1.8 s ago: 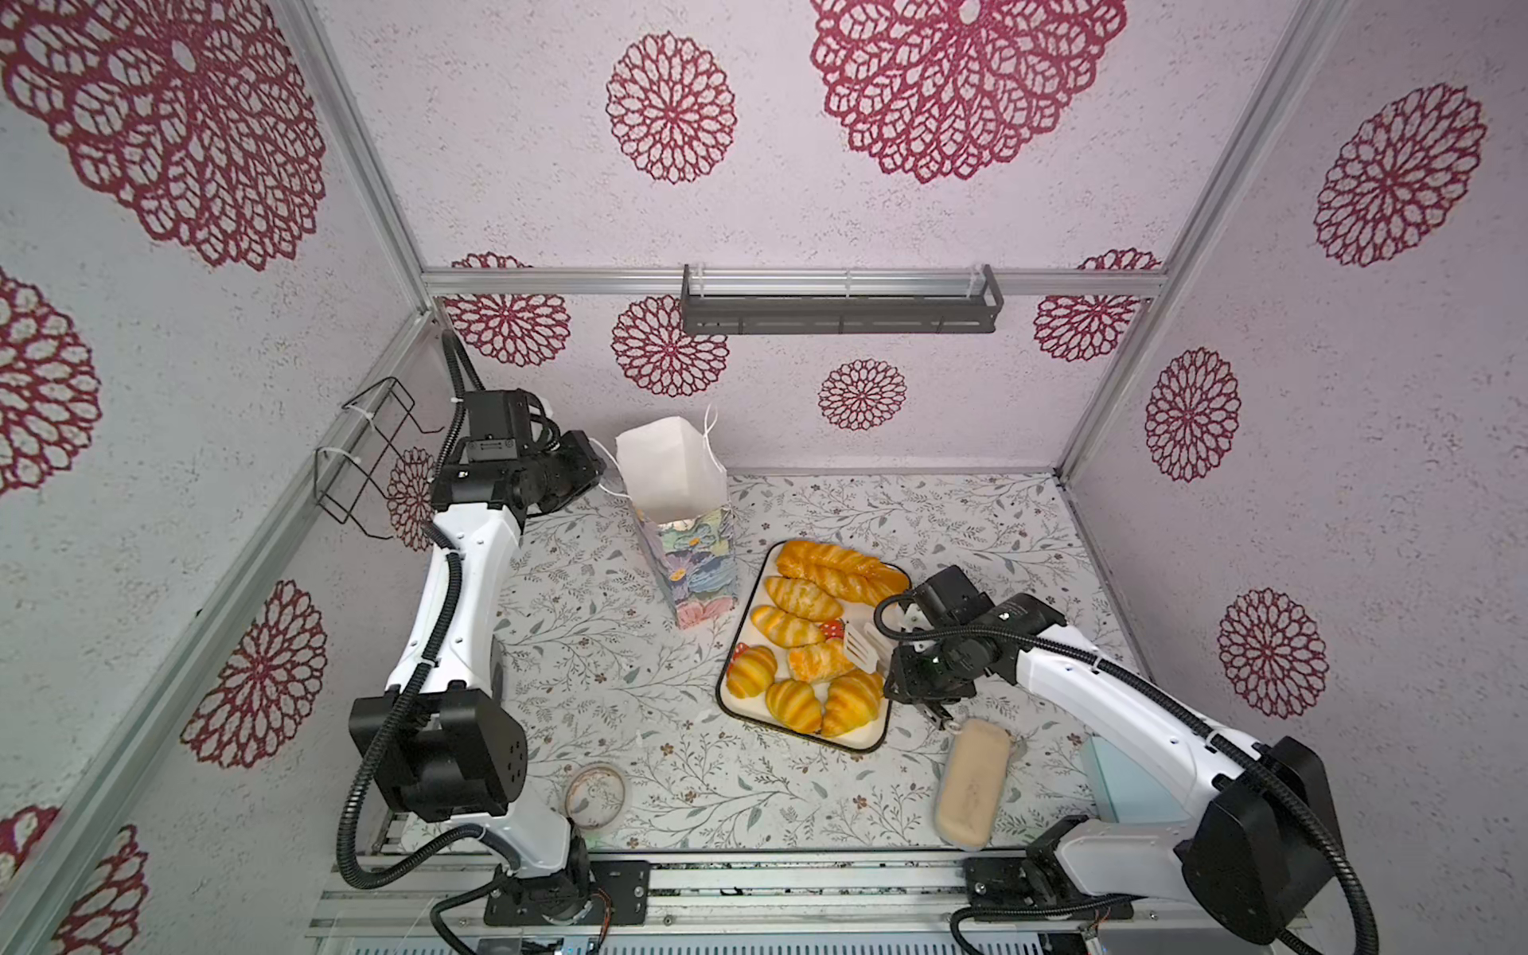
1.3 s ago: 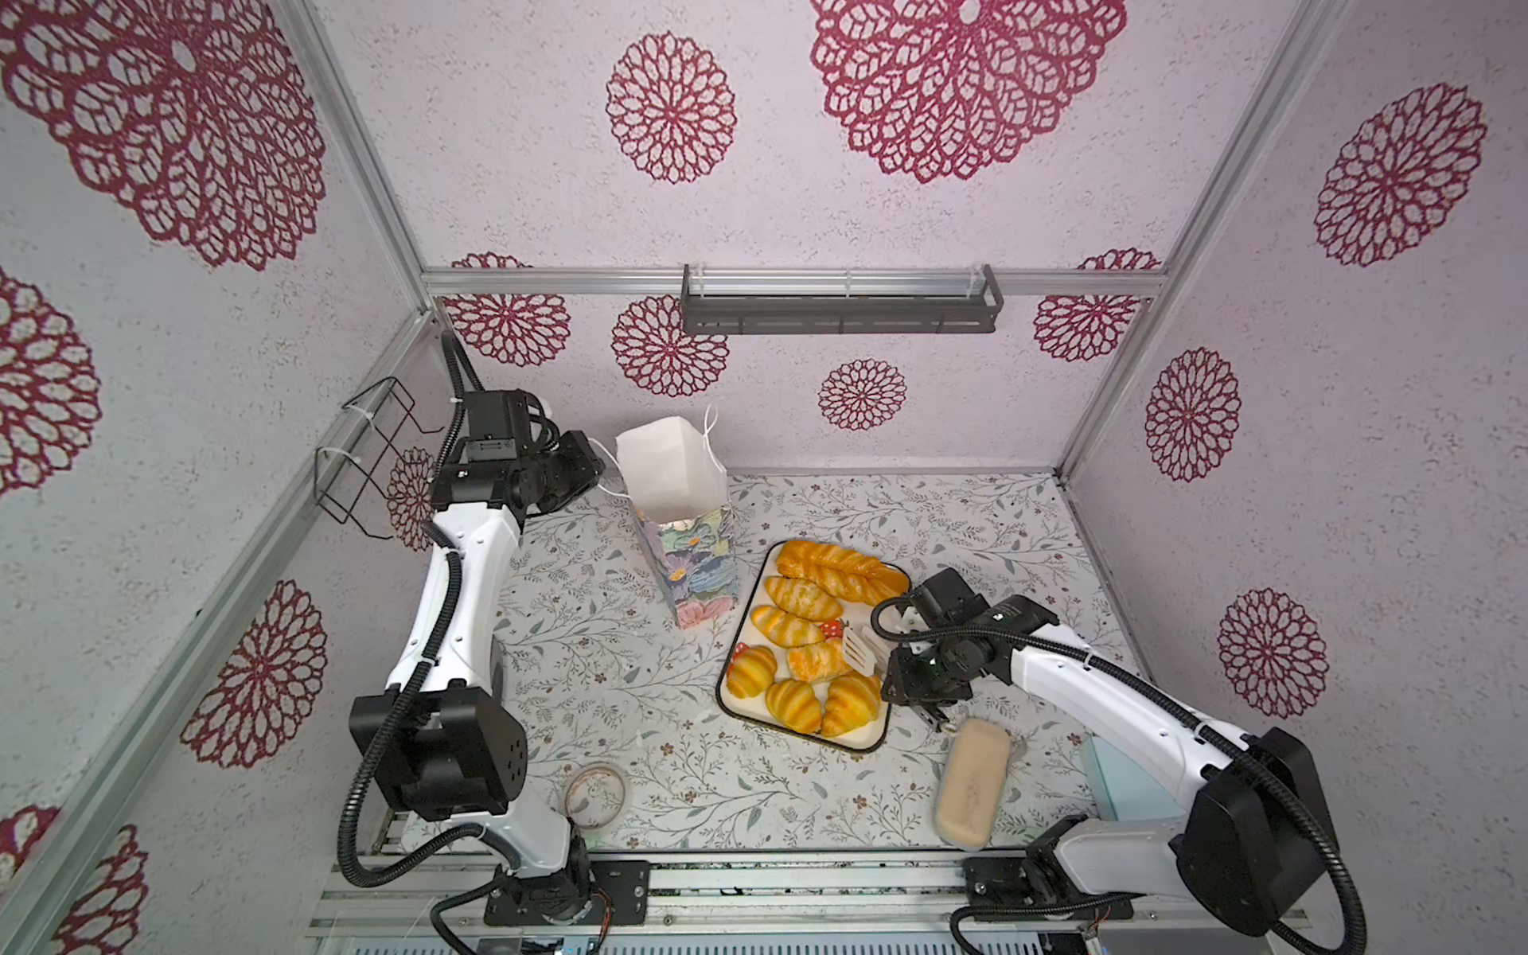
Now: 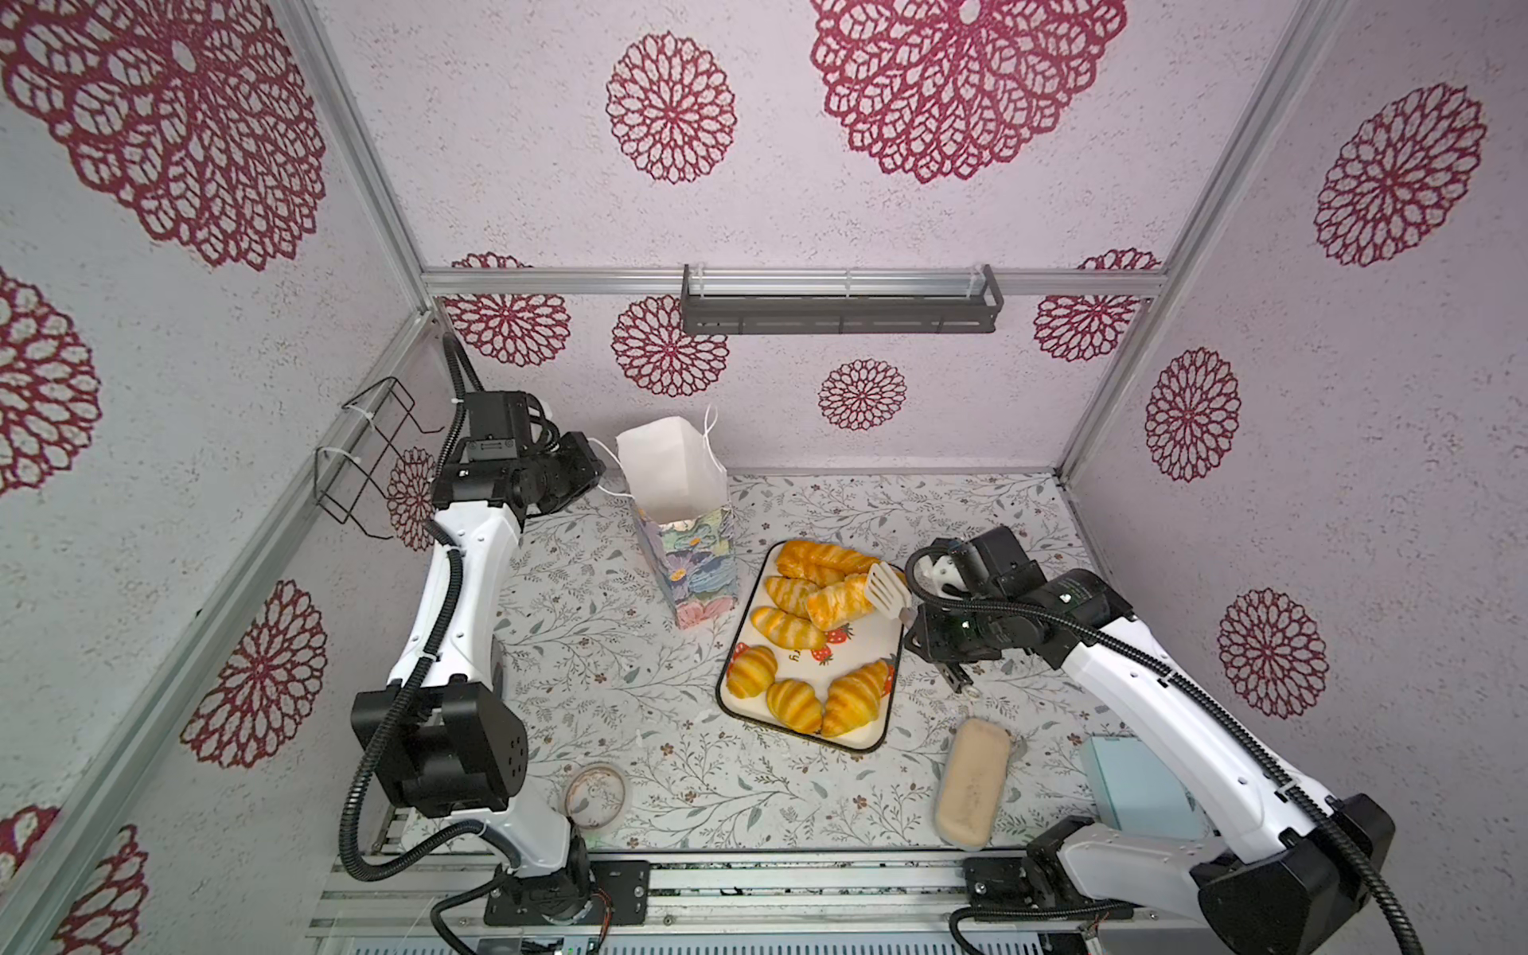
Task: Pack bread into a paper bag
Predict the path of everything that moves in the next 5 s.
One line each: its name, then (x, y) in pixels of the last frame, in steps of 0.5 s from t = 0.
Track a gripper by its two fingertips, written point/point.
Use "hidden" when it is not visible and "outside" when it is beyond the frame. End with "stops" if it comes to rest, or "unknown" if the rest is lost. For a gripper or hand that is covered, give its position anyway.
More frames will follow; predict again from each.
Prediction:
ridged orange bread roll: (840, 602) (806, 533) (771, 465) (707, 436) (635, 418) (645, 439) (659, 439) (659, 463) (668, 520) stops
robot's right gripper: (907, 644)/(919, 644) (905, 588)/(918, 588) (854, 522)/(866, 522) (785, 487)/(796, 487) (721, 473)/(731, 474) (720, 483)/(730, 485) (727, 482)/(736, 485) (723, 480)/(737, 484) (722, 463)/(736, 467) (741, 473)/(757, 475) (814, 503)/(831, 504)

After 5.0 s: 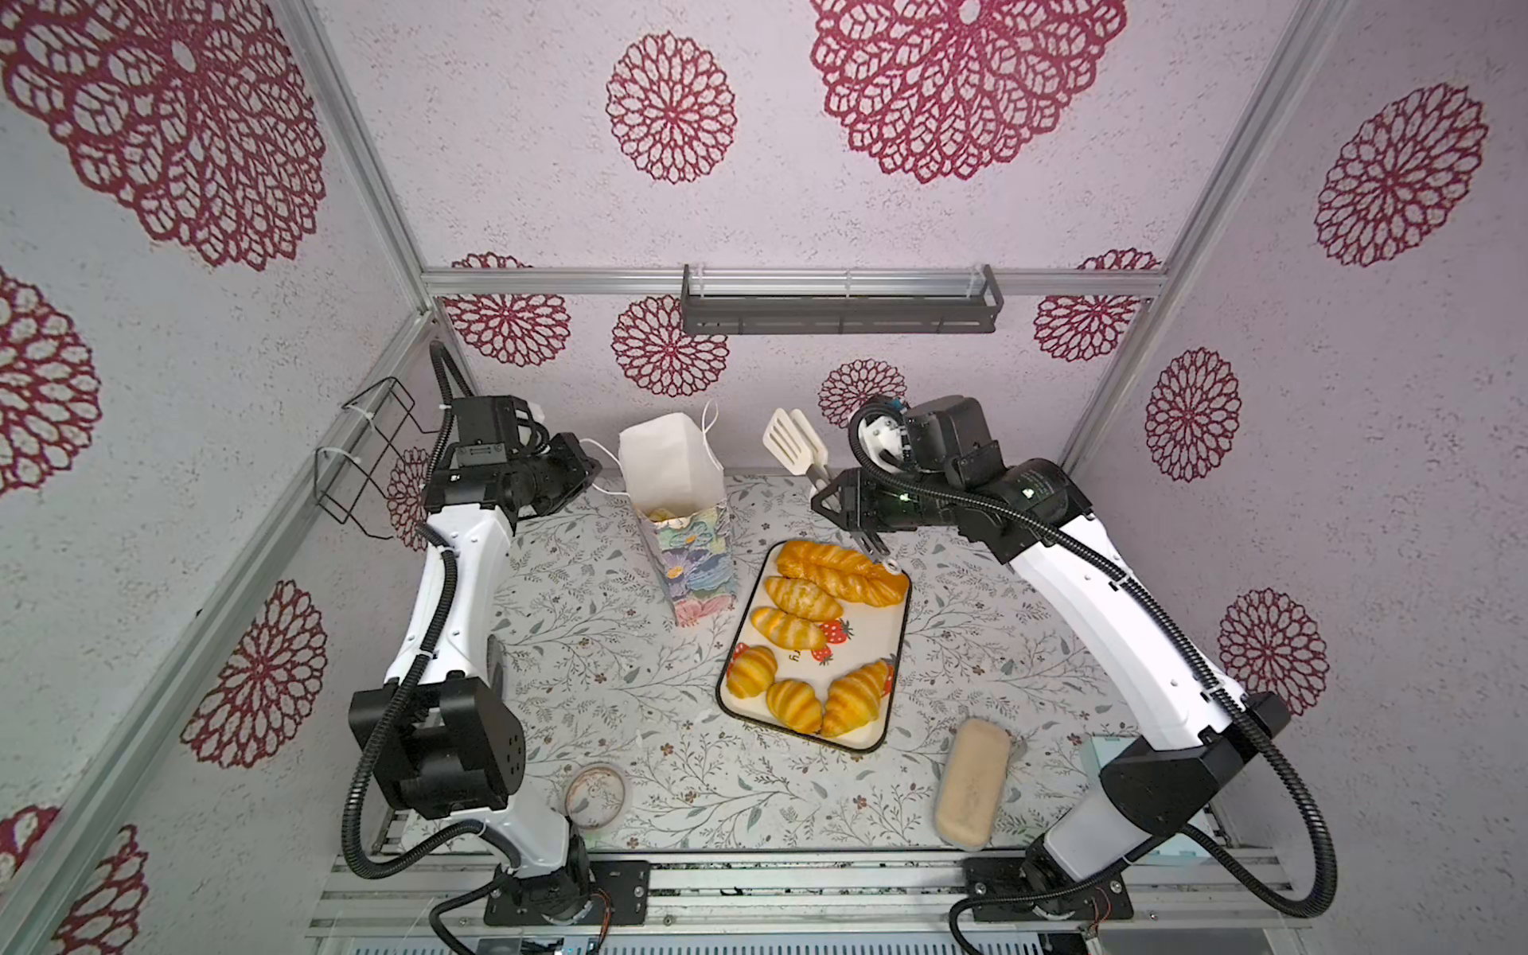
large golden croissant: (855, 697) (855, 697) (855, 697) (855, 697) (855, 697) (855, 697) (855, 697) (853, 697) (854, 690) (852, 662) (848, 623)
robot's right gripper: (814, 503)/(831, 504) (860, 580)/(879, 582) (887, 653)/(909, 655) (902, 707)/(928, 709) (901, 730)/(934, 734) (892, 736)/(925, 740) (889, 738)/(922, 742) (884, 739)/(918, 742) (891, 736)/(910, 738) (896, 706)/(914, 708) (887, 672)/(904, 674)

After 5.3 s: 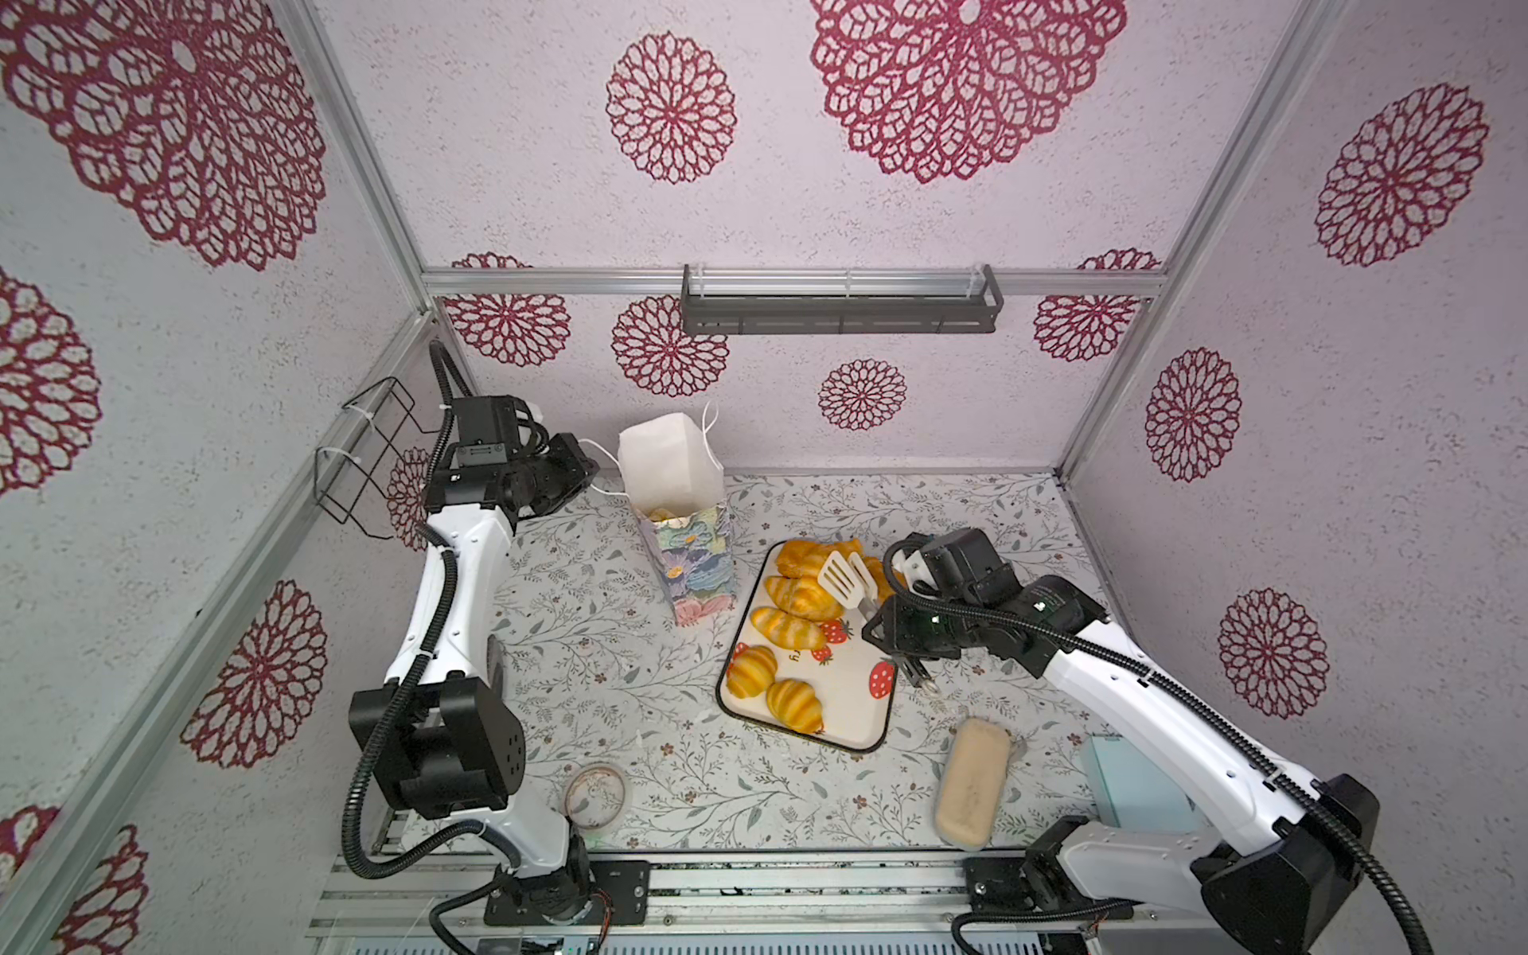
large golden croissant: (831, 578) (783, 506) (728, 454) (694, 440) (688, 445) (671, 464) (669, 472) (673, 485) (672, 503) (671, 518) (671, 518)
robot's right gripper: (864, 634)/(879, 637) (824, 572)/(838, 575) (781, 523)/(795, 523) (752, 504)/(768, 501) (744, 509)/(761, 503) (729, 524)/(747, 515) (725, 533)/(749, 519) (723, 536)/(749, 521) (725, 534)/(751, 520) (751, 518)/(779, 504) (814, 553)/(842, 543)

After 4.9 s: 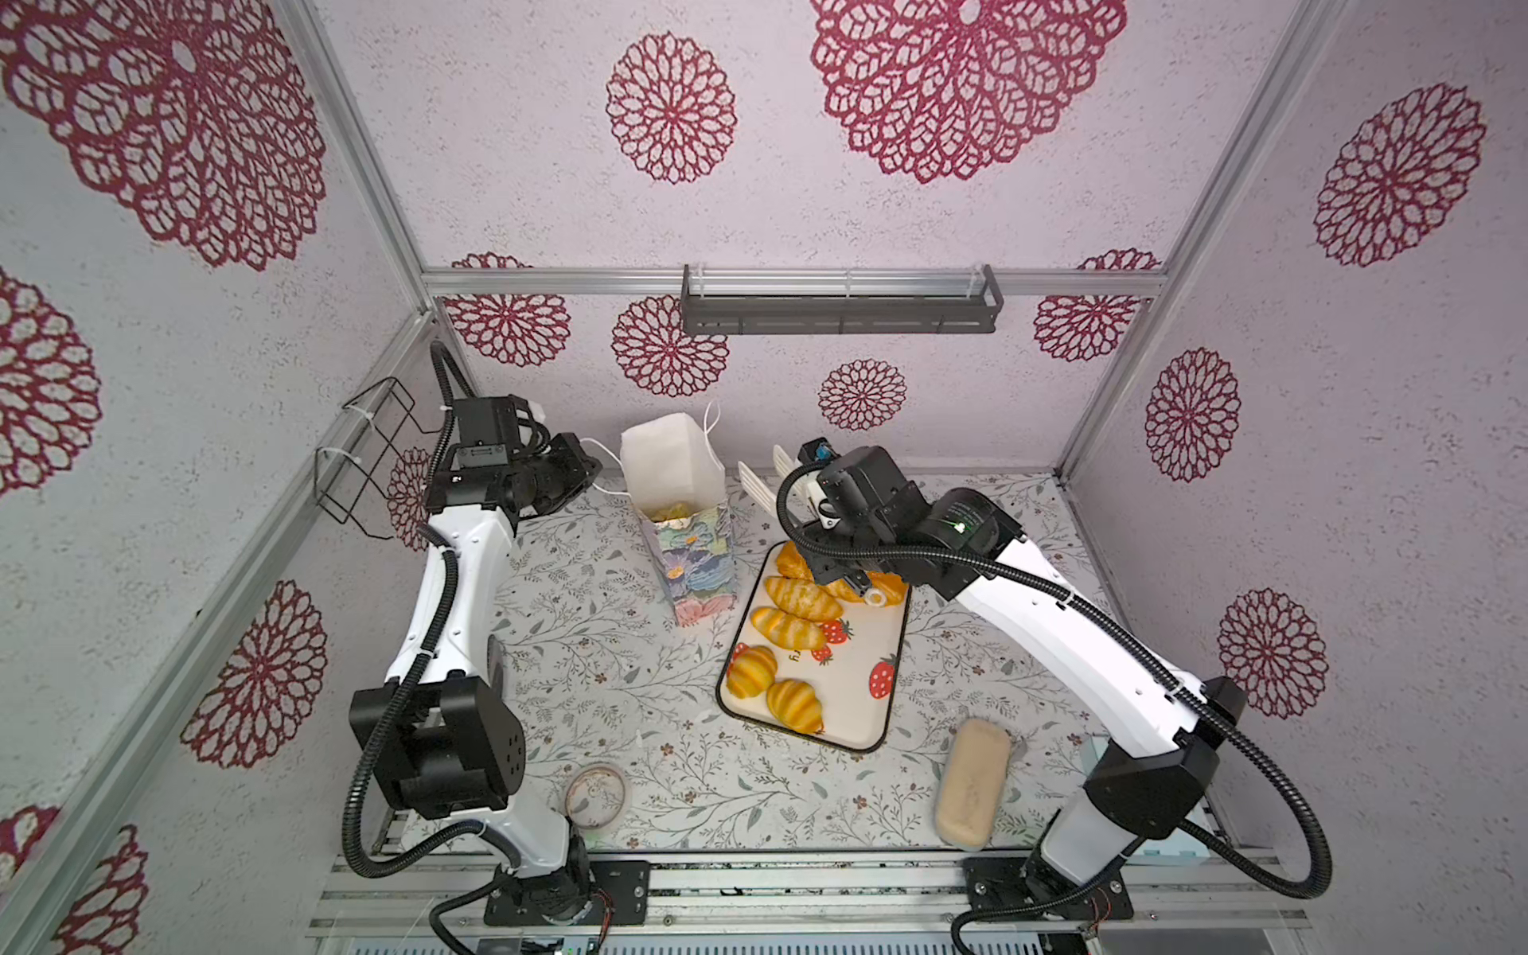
striped oval bun: (795, 704) (795, 704) (795, 704) (795, 704) (795, 704) (795, 704) (795, 704) (797, 699) (808, 675) (817, 647) (806, 596)
robot's right gripper: (800, 544)/(828, 532) (850, 590)/(878, 583) (857, 647)/(884, 641) (849, 681)/(877, 674) (837, 709)/(868, 698) (829, 733)/(861, 719) (829, 749)/(860, 733) (835, 752)/(861, 737) (843, 744)/(864, 732) (854, 702)/(877, 693) (846, 651)/(870, 643)

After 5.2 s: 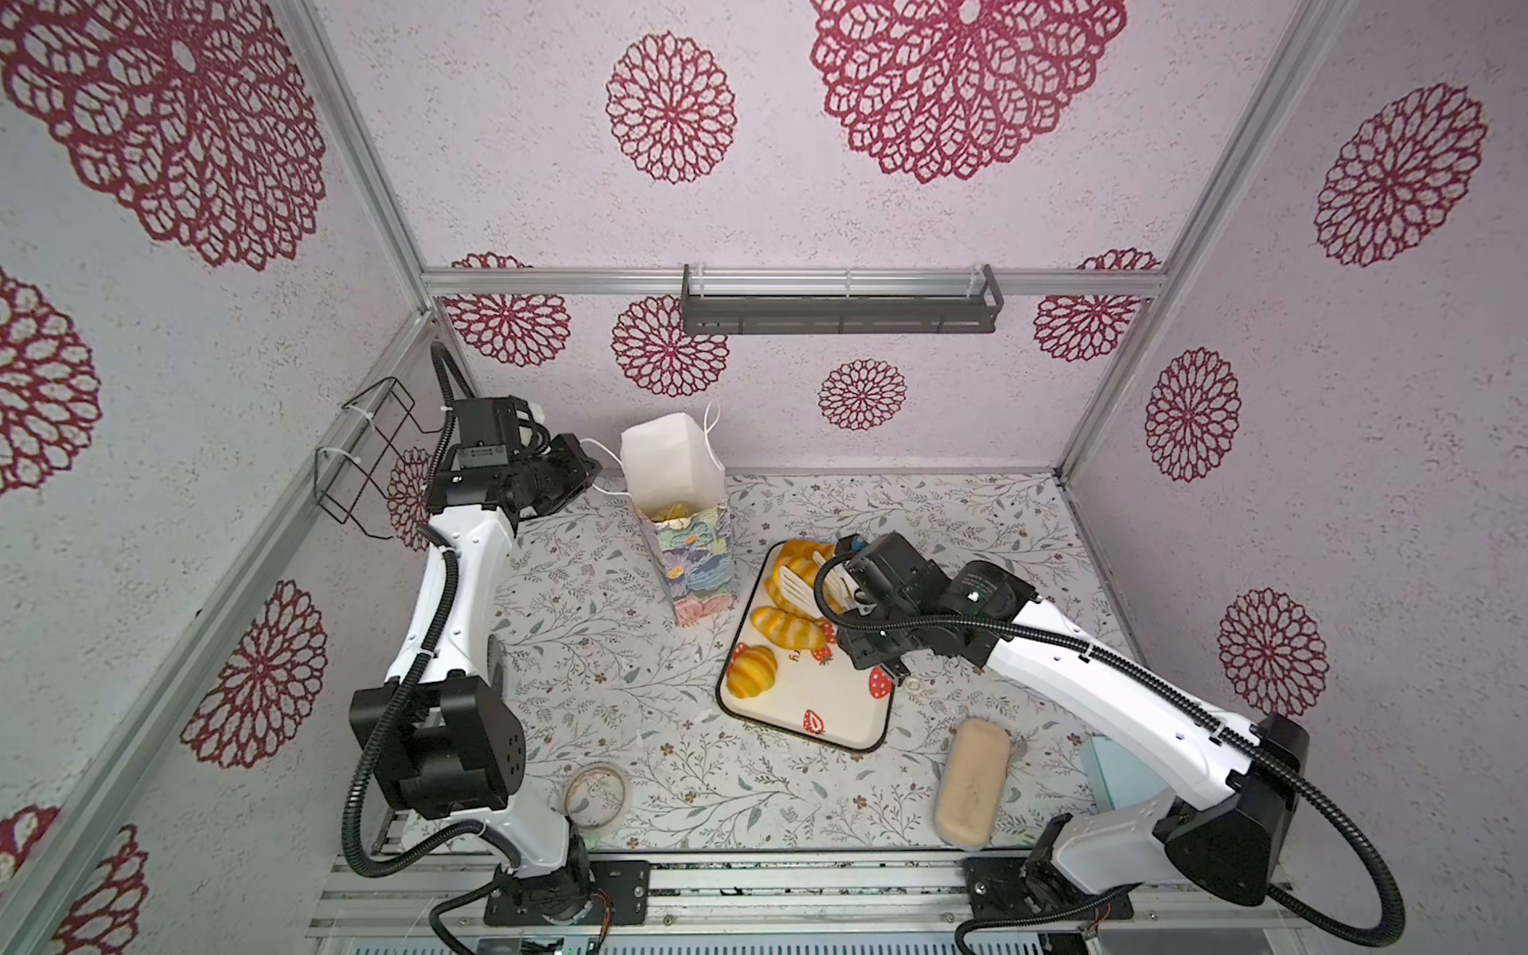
striped oval bun: (800, 575) (764, 520) (716, 475) (680, 449) (668, 449) hidden hidden hidden hidden hidden hidden
robot's right gripper: (840, 641)/(864, 632) (807, 586)/(830, 575) (766, 540)/(789, 529) (726, 508)/(748, 497) (716, 513)/(737, 503) (724, 506)/(747, 498) (721, 505)/(749, 495) (720, 504)/(749, 494) (729, 491)/(759, 481) (749, 476)/(781, 465) (778, 507)/(811, 495)

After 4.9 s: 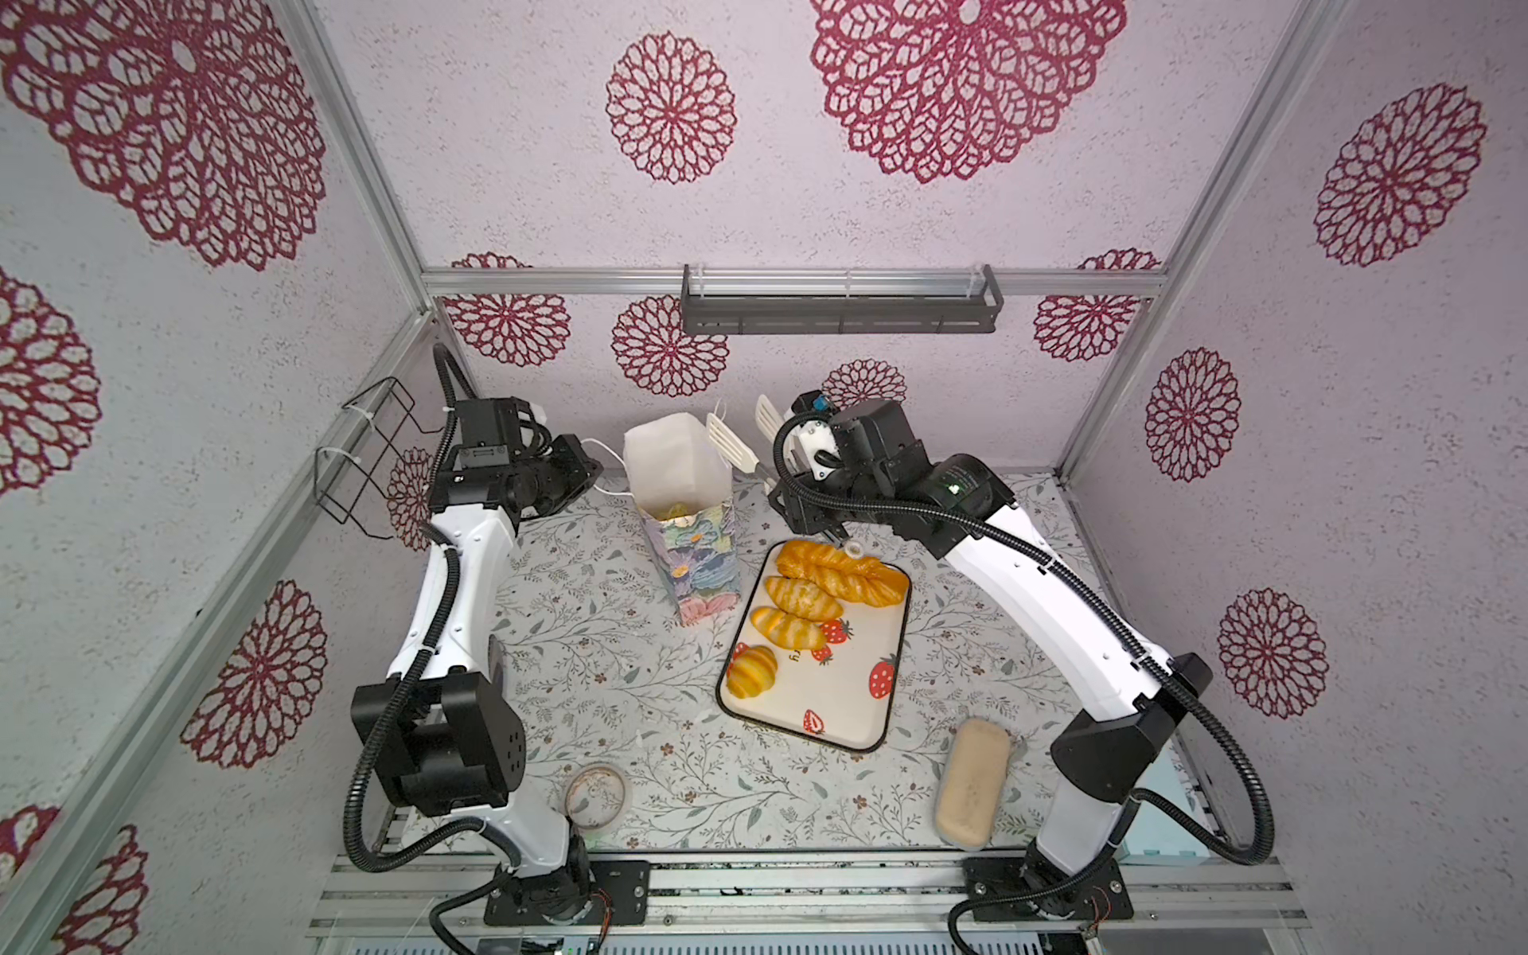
robot's right gripper: (773, 498)/(805, 486) (802, 549)/(835, 537) (817, 598)/(850, 588) (815, 648)/(846, 638) (804, 679)/(834, 667) (793, 704)/(823, 689) (792, 716)/(822, 700) (790, 725)/(821, 707) (791, 735)/(821, 717) (792, 729)/(818, 712) (803, 716)/(822, 703)

